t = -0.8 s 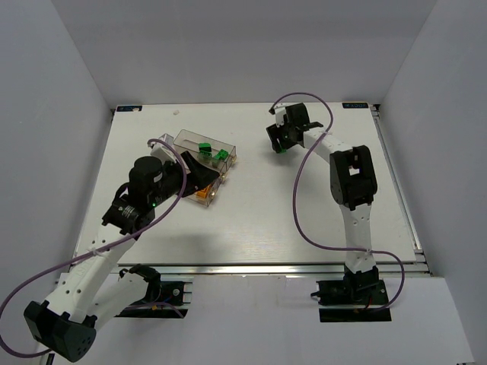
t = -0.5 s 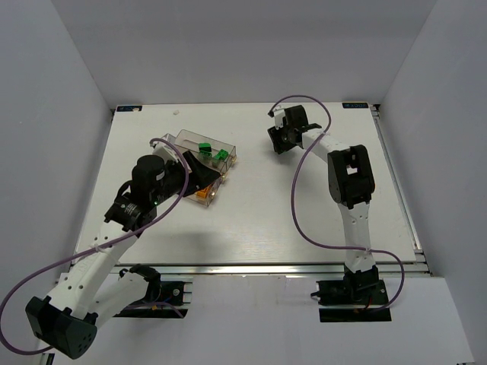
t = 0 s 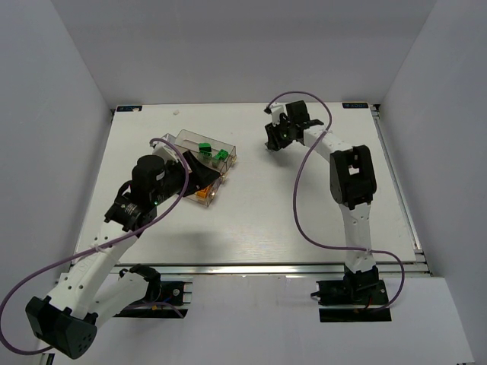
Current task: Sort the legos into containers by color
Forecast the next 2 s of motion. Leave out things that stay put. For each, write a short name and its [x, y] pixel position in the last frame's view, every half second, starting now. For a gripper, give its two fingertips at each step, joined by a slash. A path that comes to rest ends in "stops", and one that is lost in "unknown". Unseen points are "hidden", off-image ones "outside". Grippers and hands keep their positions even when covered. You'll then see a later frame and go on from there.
green lego brick: hidden [211, 125] [214, 138] [213, 152] [212, 151]
robot's right gripper: [268, 147]/[274, 143] [214, 128]/[217, 122] [213, 142]/[218, 136] [211, 148]/[219, 138] [233, 136]/[248, 123]

